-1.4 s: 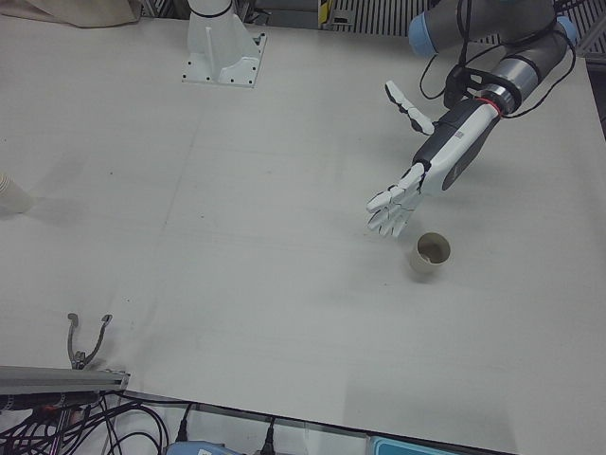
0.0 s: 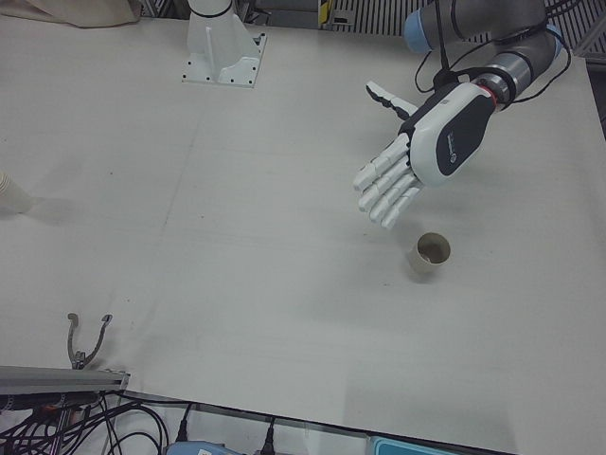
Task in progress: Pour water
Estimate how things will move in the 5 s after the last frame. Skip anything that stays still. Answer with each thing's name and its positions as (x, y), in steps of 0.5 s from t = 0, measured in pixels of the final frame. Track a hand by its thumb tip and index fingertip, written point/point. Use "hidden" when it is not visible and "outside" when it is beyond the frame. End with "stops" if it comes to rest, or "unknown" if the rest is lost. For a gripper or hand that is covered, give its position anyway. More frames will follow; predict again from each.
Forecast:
beige paper cup: (430, 253) (430, 253) (430, 253) (430, 253) (430, 253) (430, 253) (430, 253) (430, 253) (431, 252) (434, 250) (440, 243)
right robot hand: (367, 84)/(355, 185) (396, 127)/(395, 224) (424, 170)/(436, 264) (446, 205)/(467, 296) (443, 207)/(458, 296) (438, 209)/(447, 294) (432, 209)/(435, 292) (425, 209)/(422, 289) (424, 211)/(419, 276) (423, 216)/(420, 265) (424, 224)/(428, 257)

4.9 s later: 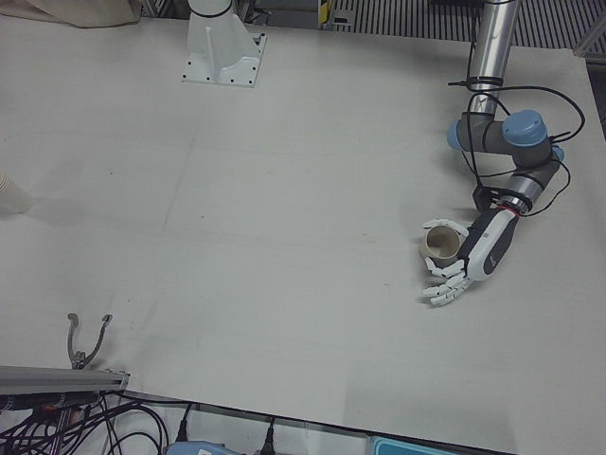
beige paper cup: (439, 246) (444, 232) (448, 219) (452, 208) (456, 206) (460, 205) stops
right robot hand: (423, 226)/(427, 259) (427, 213)/(431, 246) (431, 201)/(434, 234) (435, 191)/(438, 223) (439, 189)/(442, 222) (443, 188)/(446, 220) stops

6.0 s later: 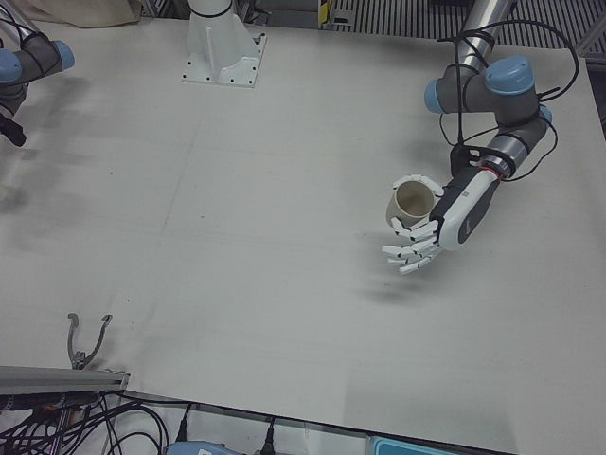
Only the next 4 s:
beige paper cup: (411, 204) (312, 177) (213, 149) (151, 131) (141, 125) (136, 122) (136, 121) (135, 120) (189, 169)
stack of white paper cups: hidden hidden hidden hidden (5, 53) (12, 57) (25, 64) (38, 72) hidden
right robot hand: (394, 185)/(393, 219) (304, 159)/(292, 191) (215, 134)/(192, 163) (159, 117)/(129, 144) (149, 112)/(118, 138) (145, 109)/(113, 135) (144, 108)/(113, 134) (144, 107)/(113, 134) (191, 149)/(167, 185)
left robot hand: outside outside outside outside (31, 67)/(0, 76) (39, 72)/(8, 80) (52, 80)/(22, 87) (66, 88)/(36, 95) outside

